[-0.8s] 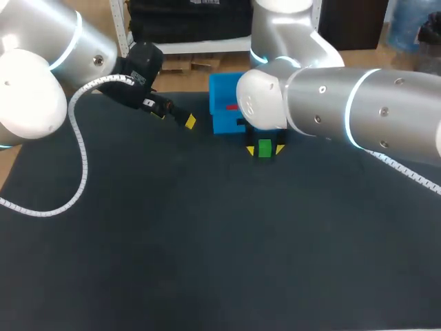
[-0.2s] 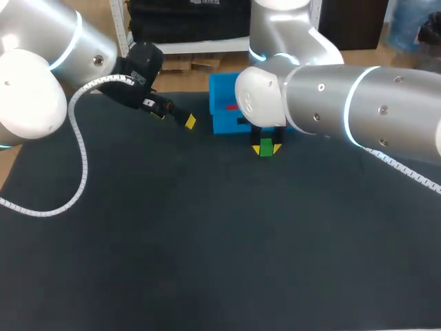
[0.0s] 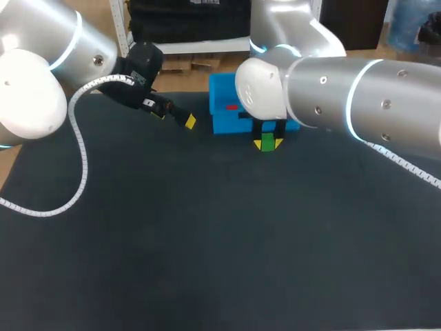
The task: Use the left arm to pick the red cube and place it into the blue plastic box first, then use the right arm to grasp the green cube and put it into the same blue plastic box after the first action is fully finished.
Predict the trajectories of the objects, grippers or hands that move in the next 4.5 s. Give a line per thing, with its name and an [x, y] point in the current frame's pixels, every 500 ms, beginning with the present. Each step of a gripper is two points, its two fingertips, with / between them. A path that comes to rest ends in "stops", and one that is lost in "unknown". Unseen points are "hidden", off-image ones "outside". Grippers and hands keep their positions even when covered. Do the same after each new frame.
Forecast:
green cube: [268, 142] [274, 129] [278, 114] [283, 101] [283, 89] [280, 81] [275, 76] [270, 74] [263, 76] [256, 77]
robot's right gripper: [261, 148]/[273, 148] [266, 135]/[279, 134] [271, 121]/[284, 120] [275, 108]/[288, 107] [275, 94]/[289, 93] [271, 87]/[283, 86] [266, 81]/[279, 81] [262, 79]/[274, 78] [256, 79]/[268, 77] [250, 80]/[262, 78]

